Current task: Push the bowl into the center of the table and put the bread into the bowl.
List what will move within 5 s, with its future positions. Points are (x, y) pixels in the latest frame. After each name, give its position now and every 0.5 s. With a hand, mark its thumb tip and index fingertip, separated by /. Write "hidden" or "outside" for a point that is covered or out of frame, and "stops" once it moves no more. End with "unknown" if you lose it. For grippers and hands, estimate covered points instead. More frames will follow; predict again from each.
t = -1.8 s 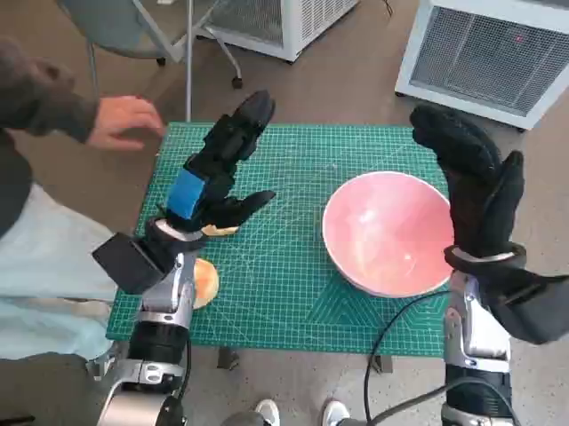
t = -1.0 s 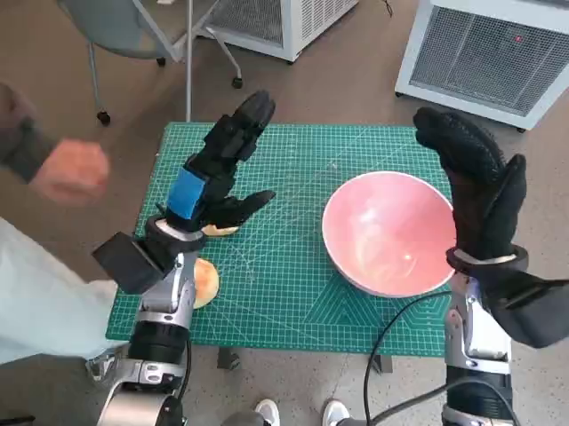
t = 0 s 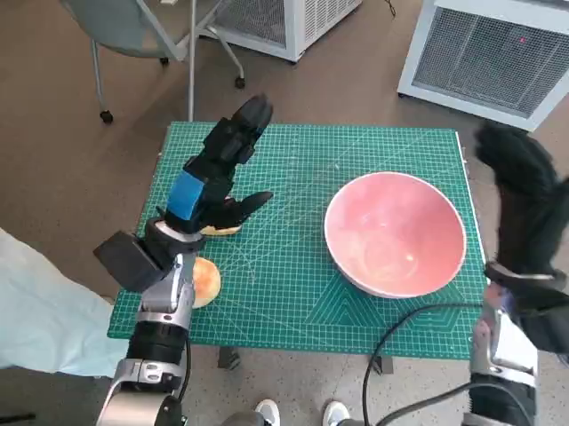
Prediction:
pink bowl: (392, 234) (392, 234) (392, 234) (385, 229) (368, 223) (351, 220) (330, 217) (320, 217) stops
left robot hand: (272, 194)/(269, 103) (270, 193)/(267, 103) (269, 191)/(265, 103) (266, 190)/(261, 101) (261, 191)/(256, 102) (251, 193)/(245, 105) (244, 194)/(232, 106) (240, 194)/(226, 107) (239, 195)/(224, 109) (242, 196)/(228, 109) (256, 195)/(248, 104)
right robot hand: (567, 180)/(480, 129) (567, 208)/(502, 166) (541, 203)/(481, 174) (510, 191)/(455, 171) (487, 174)/(432, 160) (468, 163)/(413, 153) (445, 149)/(390, 143) (431, 143)/(376, 140) (445, 133)/(386, 126) (472, 125)/(407, 108) (482, 135)/(407, 109)

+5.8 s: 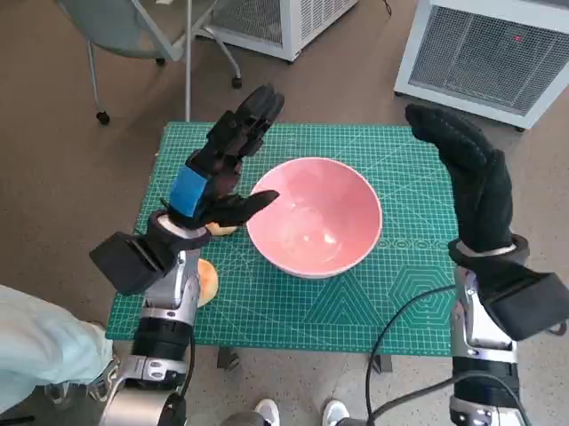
oblong striped bread: (207, 217) (207, 217) (207, 217) (207, 217) (207, 217) (207, 217) (207, 217) (214, 207) (230, 184) (247, 160) (297, 186)
left robot hand: (278, 193)/(280, 95) (279, 193)/(281, 93) (248, 194)/(252, 95) (220, 208)/(230, 119) (209, 232)/(225, 158) (210, 241)/(230, 176) (213, 241)/(237, 188) (217, 230)/(246, 186) (234, 209)/(265, 161) (251, 189)/(284, 137) (294, 213)/(336, 172)
right robot hand: (500, 151)/(407, 110) (492, 148)/(402, 111) (489, 147)/(400, 111) (482, 140)/(393, 107) (470, 130)/(383, 102) (467, 126)/(381, 101) (467, 127)/(381, 102) (467, 129)/(380, 104) (468, 131)/(380, 106) stops

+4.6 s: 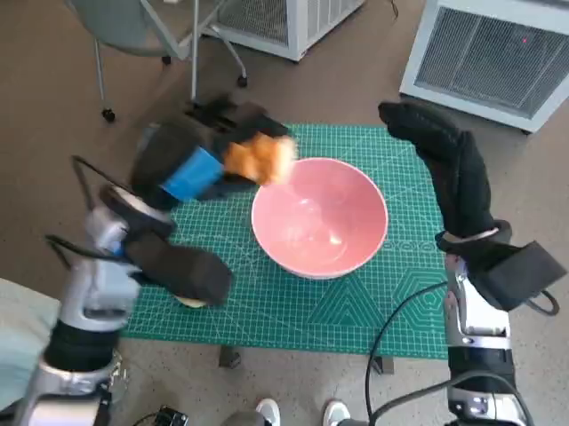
oblong striped bread: (250, 155) (309, 193) (316, 214) (314, 220) (311, 226) (309, 232) (317, 229) stops
round bread bun: (192, 283) (192, 283) (192, 283) (192, 283) (192, 283) (192, 283) (192, 283) (192, 283) (192, 283) (191, 277) (188, 262)
left robot hand: (254, 185)/(288, 132) (304, 220)/(349, 182) (309, 238)/(357, 201) (275, 248)/(322, 197) (242, 258)/(288, 193) (209, 268)/(254, 188) (193, 288)/(239, 212) (185, 309)/(231, 240) (188, 319)/(232, 264) (187, 297)/(223, 258) (187, 250)/(207, 231)
right robot hand: (469, 132)/(380, 107) (471, 134)/(383, 108) (476, 136)/(388, 109) (474, 137)/(387, 110) (472, 139)/(386, 112) (470, 140)/(385, 113) (466, 141)/(382, 115) (463, 142)/(379, 117) stops

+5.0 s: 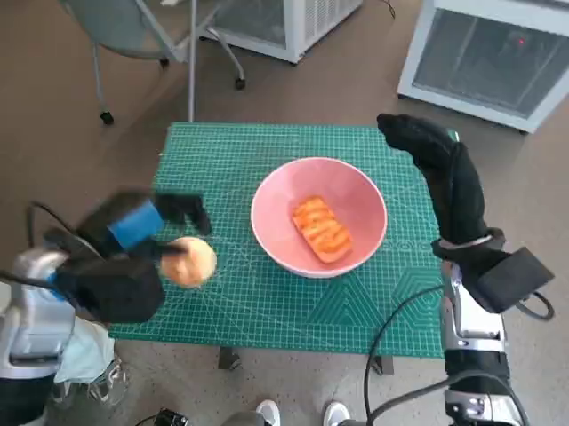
round bread bun: (188, 262) (188, 272) (183, 277) (178, 282) (171, 289) (166, 294) (167, 295) (167, 295) (167, 295) (167, 295) (168, 289)
left robot hand: (187, 250)/(207, 231) (227, 202)/(248, 184) (259, 197)/(283, 181) (292, 191)/(319, 178) (312, 188)/(341, 178) (248, 217)/(288, 178) (195, 255)/(235, 181) (178, 279)/(213, 196) (171, 295)/(206, 215) (164, 310)/(198, 233) (165, 310)/(200, 243)
right robot hand: (461, 143)/(379, 118) (458, 146)/(379, 120) (461, 147)/(381, 122) (464, 149)/(383, 124) (466, 150)/(385, 125) (468, 148)/(386, 122) (460, 150)/(379, 125) (453, 153)/(373, 130) stops

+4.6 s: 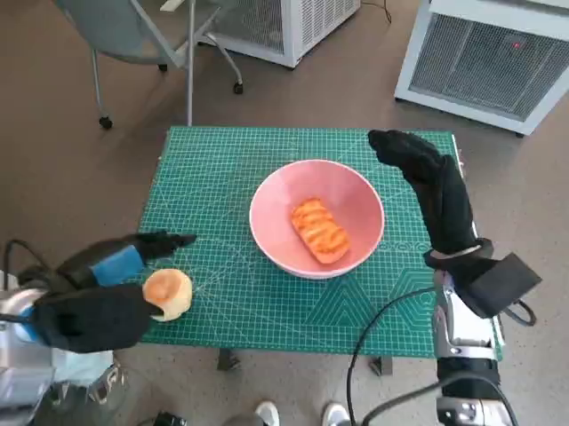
round bread bun: (167, 295) (168, 288) (169, 281) (162, 257) (165, 225) (202, 190) (261, 169) (306, 182) (313, 200) (317, 228) (299, 237)
left robot hand: (163, 313)/(196, 237) (166, 309)/(200, 245) (169, 304)/(204, 252) (171, 282)/(197, 237) (180, 252)/(200, 208) (216, 220)/(239, 173) (270, 200)/(302, 155) (309, 212)/(347, 174) (309, 233)/(358, 183) (305, 230)/(355, 163) (304, 190)/(331, 97)
right robot hand: (450, 156)/(370, 134) (451, 155)/(371, 132) (453, 154)/(372, 130) (453, 153)/(373, 130) (453, 153)/(372, 131) (453, 154)/(373, 132) (455, 156)/(375, 133) (464, 155)/(382, 130) (477, 153)/(391, 125) (487, 154)/(397, 123) (495, 151)/(400, 117)

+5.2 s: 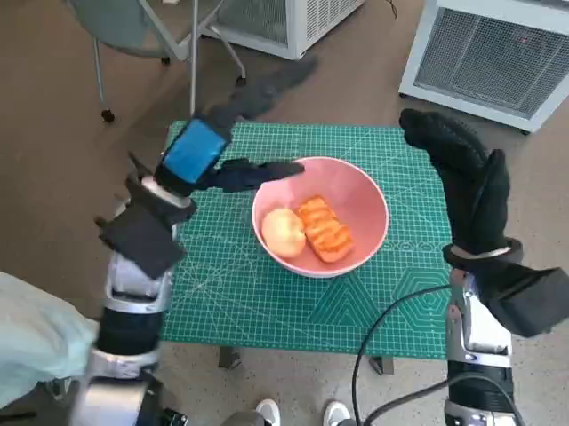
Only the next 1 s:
left robot hand: (303, 168)/(317, 61) (293, 172)/(304, 71) (283, 177)/(291, 81)
right robot hand: (499, 150)/(402, 114) (500, 140)/(400, 101) (501, 131)/(397, 88)

